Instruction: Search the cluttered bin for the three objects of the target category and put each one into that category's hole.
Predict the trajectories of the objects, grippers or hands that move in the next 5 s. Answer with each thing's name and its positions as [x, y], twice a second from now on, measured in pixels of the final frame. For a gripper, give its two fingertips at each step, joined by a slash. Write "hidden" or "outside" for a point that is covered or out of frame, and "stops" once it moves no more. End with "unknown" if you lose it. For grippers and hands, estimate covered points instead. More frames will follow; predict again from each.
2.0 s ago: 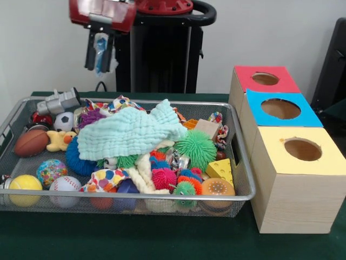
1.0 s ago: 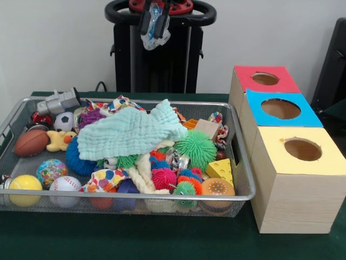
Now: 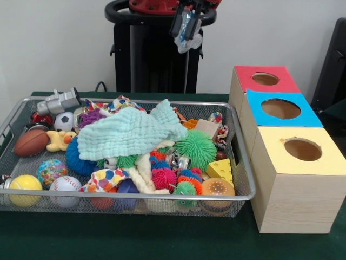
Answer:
crushed clear plastic bottle: [188, 31] [188, 39] [200, 42] [227, 47] [228, 48] [221, 53] [222, 56] [225, 54] [229, 52] [236, 58] [249, 71]
gripper: [179, 36]/[175, 34] [177, 42]/[173, 41] [183, 44]/[180, 43] [216, 48]/[213, 48] [212, 47]/[209, 46] [202, 50]/[199, 49] [201, 51]/[198, 50] [203, 48]/[201, 48] [206, 41]/[204, 41] [211, 48]/[209, 49] [224, 63]/[222, 63]

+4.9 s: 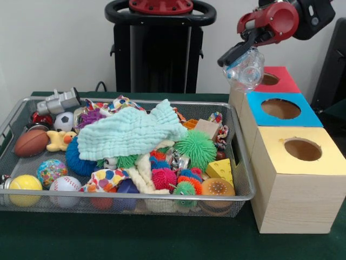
crushed clear plastic bottle: [244, 69] [268, 77] [285, 87] [300, 98] [309, 103] [310, 98] [301, 93] [289, 93] [281, 96] [280, 101] [281, 106]
gripper: [220, 60]/[218, 60] [242, 68]/[240, 68] [261, 81]/[259, 81] [278, 97]/[276, 96] [287, 103]/[285, 102] [289, 99]/[287, 98] [280, 92]/[278, 91] [269, 92]/[268, 91] [261, 95]/[260, 94] [261, 102]/[260, 101] [262, 109]/[260, 107]

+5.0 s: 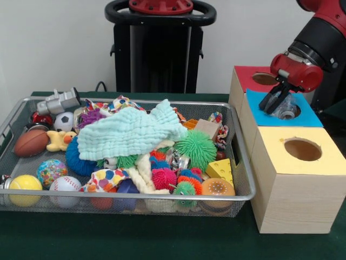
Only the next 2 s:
gripper: [262, 109]/[260, 107] [264, 109]/[261, 107] [269, 112]/[258, 104] [267, 110]/[256, 103] [261, 102]/[251, 95]

